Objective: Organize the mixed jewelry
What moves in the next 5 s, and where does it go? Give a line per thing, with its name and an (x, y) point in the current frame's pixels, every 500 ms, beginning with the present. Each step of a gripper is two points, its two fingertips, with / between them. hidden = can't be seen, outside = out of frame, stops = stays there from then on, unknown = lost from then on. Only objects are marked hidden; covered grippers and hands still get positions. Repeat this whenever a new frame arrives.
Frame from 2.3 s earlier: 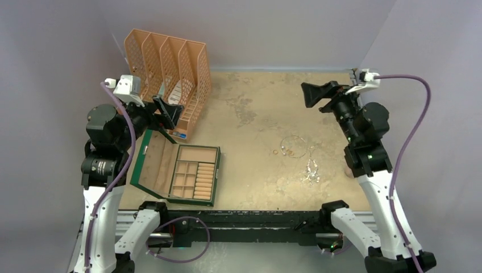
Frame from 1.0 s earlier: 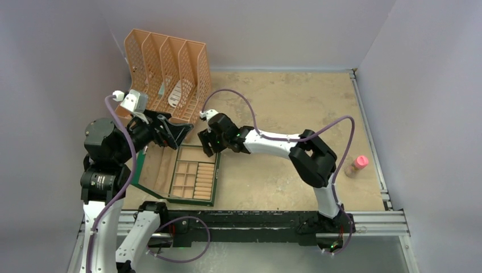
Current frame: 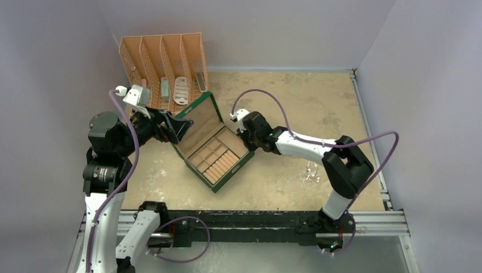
green jewelry box: (213, 143) (220, 140) (223, 141) (227, 143) (234, 158) (227, 153) (220, 148) (217, 145) (218, 144) (223, 142) (224, 141)
robot's left gripper: (172, 111)/(193, 120) (172, 111)/(192, 118) (173, 122)/(192, 121) (182, 140)/(199, 137) (186, 148)/(202, 144) (173, 149)/(191, 140) (160, 152)/(178, 139) (187, 171)/(201, 158) (195, 159)/(207, 149) (195, 147)/(208, 137) (189, 153)/(202, 145)
robot's right gripper: (246, 144)/(247, 143) (255, 149)/(256, 149) (257, 156)/(258, 156) (260, 142)/(272, 143) (262, 145)/(272, 147) (249, 137)/(260, 139) (232, 119)/(244, 120) (234, 116)/(243, 116) (238, 120)/(246, 119) (254, 129)/(262, 130) (274, 147)/(278, 149)

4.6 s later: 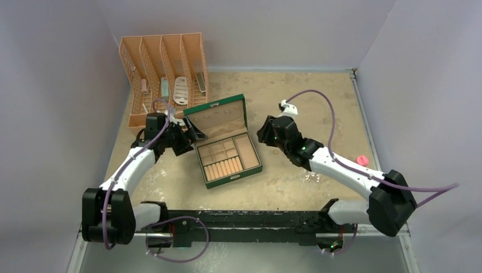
small gold ring: (275, 152) hidden hidden hidden hidden hidden hidden (250, 144) stops
robot's left gripper: (194, 147)/(207, 137) (189, 153)/(201, 146) (188, 154)/(200, 148) (188, 155)/(200, 148) (188, 155)/(201, 148) (196, 151)/(206, 147) (231, 157)/(241, 160) (240, 147)/(250, 150) (246, 144)/(252, 146) (249, 143)/(253, 144) (250, 144)/(251, 145)
robot's right gripper: (259, 132)/(267, 133) (274, 150)/(278, 151) (274, 149)/(277, 150) (273, 149)/(276, 150) (273, 150)/(273, 150) (266, 139)/(266, 139) (252, 143)/(252, 143) stops

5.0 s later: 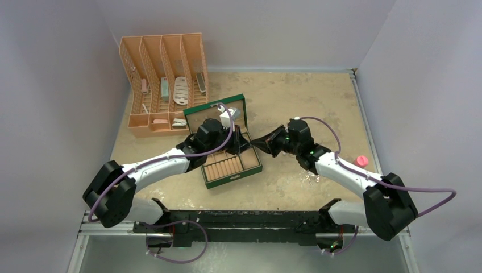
small gold ring: (250, 143) (249, 146) (233, 157) (220, 166) (214, 171) (213, 173) stops
robot's left gripper: (250, 144)/(251, 145) (249, 146)/(250, 146) (232, 156)/(233, 156) (218, 164)/(218, 164) (211, 172)/(212, 171) (212, 173)/(213, 172) (210, 173)/(211, 173) (211, 172)/(212, 172) (210, 174)/(211, 173) (209, 174)/(210, 173) (203, 170)/(210, 168)
robot's right gripper: (251, 142)/(251, 142) (251, 139)/(254, 146) (257, 139)/(263, 147) (262, 153)/(268, 158) (261, 164)/(266, 168) stops

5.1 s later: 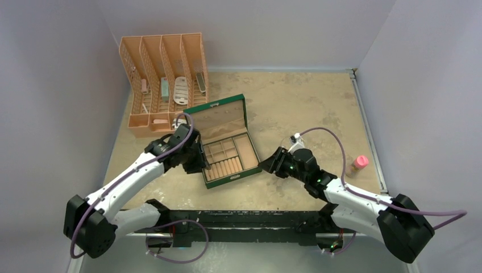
robot's left gripper: (203, 169)/(210, 167) (206, 161)/(217, 161) (208, 163)/(218, 163) (208, 164)/(218, 164) (208, 164)/(218, 164) (208, 164)/(218, 164) (209, 164)/(219, 163) (222, 160)/(231, 157) (220, 162)/(225, 160) (219, 171)/(223, 169) (219, 170)/(222, 169)
robot's right gripper: (259, 164)/(265, 167) (279, 147)/(288, 152) (293, 150)/(298, 153) (292, 149)/(295, 150) (290, 150)/(292, 151) (291, 148)/(291, 148) (290, 139)/(290, 139) (248, 151)/(248, 151) (223, 170)/(223, 170) stops

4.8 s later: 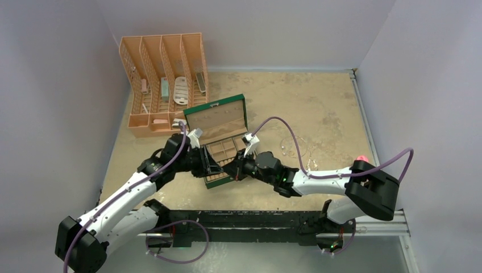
robot's left gripper: (220, 171)/(223, 170) (218, 168)/(220, 167) (219, 168)/(221, 167) (220, 168)/(221, 168) (213, 169)/(214, 169) stops
robot's right gripper: (221, 168)/(221, 168) (222, 167)/(222, 167) (222, 167)/(222, 167) (222, 167)/(222, 167) (229, 162)/(236, 160) (234, 160)/(243, 159) (237, 160)/(245, 160) stops

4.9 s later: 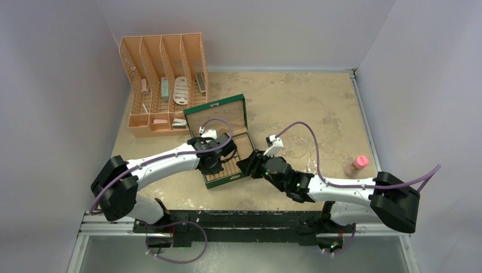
robot's left gripper: (212, 171)/(213, 171) (212, 169)/(216, 168) (212, 170)/(214, 169) (213, 169)/(213, 169) (213, 169)/(214, 169) (209, 169)/(213, 168) (213, 156)/(230, 157) (223, 159)/(237, 162) (232, 160)/(245, 163) (233, 162)/(245, 168) (234, 164)/(246, 170)
robot's right gripper: (237, 162)/(246, 162) (238, 162)/(246, 162) (238, 162)/(246, 162) (238, 162)/(246, 162) (238, 162)/(246, 162) (240, 162)/(248, 162) (267, 147)/(276, 151) (288, 137)/(297, 142) (287, 144)/(294, 146) (290, 148)/(293, 149) (290, 151)/(294, 152)

